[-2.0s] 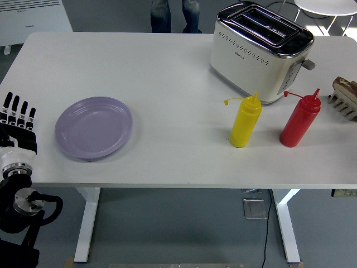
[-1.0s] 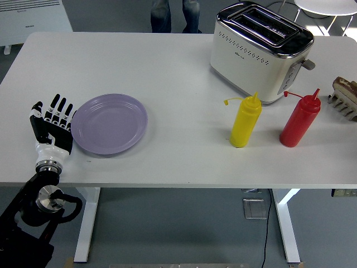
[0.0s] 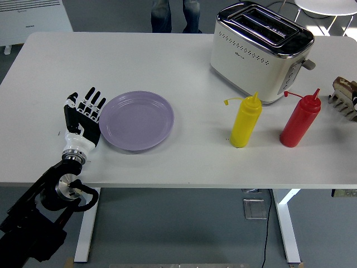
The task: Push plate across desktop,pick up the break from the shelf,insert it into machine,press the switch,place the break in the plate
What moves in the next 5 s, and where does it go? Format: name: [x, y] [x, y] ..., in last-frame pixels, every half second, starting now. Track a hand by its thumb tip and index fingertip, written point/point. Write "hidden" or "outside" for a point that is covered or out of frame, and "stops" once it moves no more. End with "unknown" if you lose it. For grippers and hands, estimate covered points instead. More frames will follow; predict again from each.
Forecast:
purple plate: [137, 121] [154, 123] [171, 125] [181, 127] stops
slice of bread: [347, 98] [348, 97] [349, 96] [348, 94] [353, 84] [351, 53] [343, 19] [324, 1] [288, 1] [270, 3] [272, 9]
left hand: [76, 94]/[94, 88] [96, 92]/[114, 87] [115, 91]/[133, 88] [127, 90]/[145, 88] [114, 85]/[132, 82] [76, 78]/[96, 71] [37, 79]/[59, 68] [0, 92]/[16, 76] [0, 95]/[0, 77] [0, 92]/[3, 75] [0, 91]/[3, 74]
right hand: [354, 93]/[356, 74] [352, 95]/[356, 73] [351, 93]/[355, 74] [353, 88]/[350, 76] outside outside outside outside outside outside [288, 0]/[293, 0]

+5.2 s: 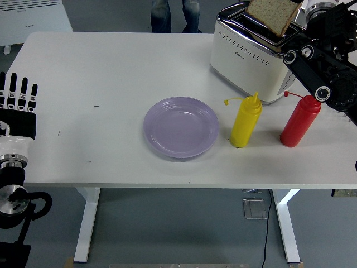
slice of bread: [273, 11] [273, 16] [267, 21] [260, 27] [260, 27] [260, 27] [260, 27] [260, 27] [260, 27] [260, 28] [260, 31]
right hand: [288, 0]/[293, 0] [282, 1]/[289, 0] [272, 3]/[279, 0] [274, 2]/[284, 0] outside [345, 19]/[337, 15] [337, 37]/[329, 34] [327, 56]/[319, 54] [319, 63]/[312, 62] [318, 65]/[311, 65] [315, 68]/[308, 68]

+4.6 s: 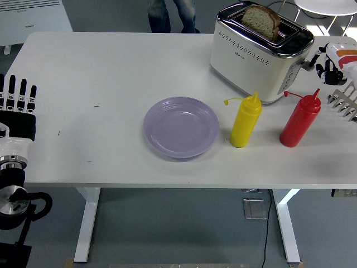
slice of bread: [260, 28] [259, 32] [258, 36] [258, 38] [259, 30] stops
gray toaster lever: [308, 66] [306, 69] [303, 73] [303, 75] [307, 68] [307, 66] [307, 66] [307, 66] [307, 66] hidden hidden
right hand: [318, 65]/[311, 65] [314, 68]/[307, 68] [312, 72]/[305, 72] [313, 74]/[306, 73] [333, 60]/[326, 59] [352, 36]/[352, 27] [324, 18]/[333, 8] [287, 10]/[301, 0] [257, 15]/[272, 1] [254, 23]/[264, 5] [255, 24]/[261, 6]

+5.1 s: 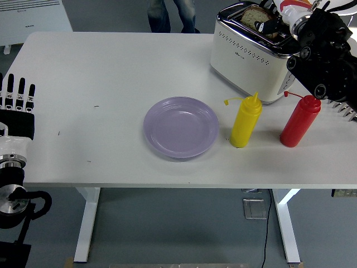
purple plate: [181, 127] [181, 127] [181, 127] [181, 127] [181, 127] [181, 127] [180, 128] [174, 129] stops
slice of bread: [259, 28] [262, 23] [267, 6] hidden [188, 52] [174, 99] [170, 118] [172, 124] stops
right hand: [256, 23]/[261, 6] [264, 14]/[269, 2] [273, 0]/[278, 0] outside [190, 31]/[185, 17] [173, 80]/[168, 68] [170, 99]/[165, 87] [172, 104]/[168, 93] [173, 103]/[167, 91] [171, 98]/[161, 80] [166, 90]/[157, 61]

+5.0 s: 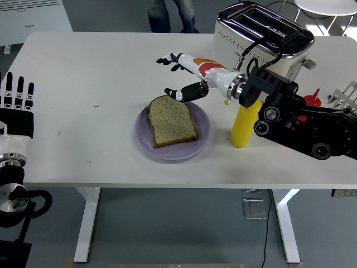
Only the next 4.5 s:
right hand: [166, 90]/[157, 61] [168, 25]/[167, 0] outside outside outside outside outside outside outside outside

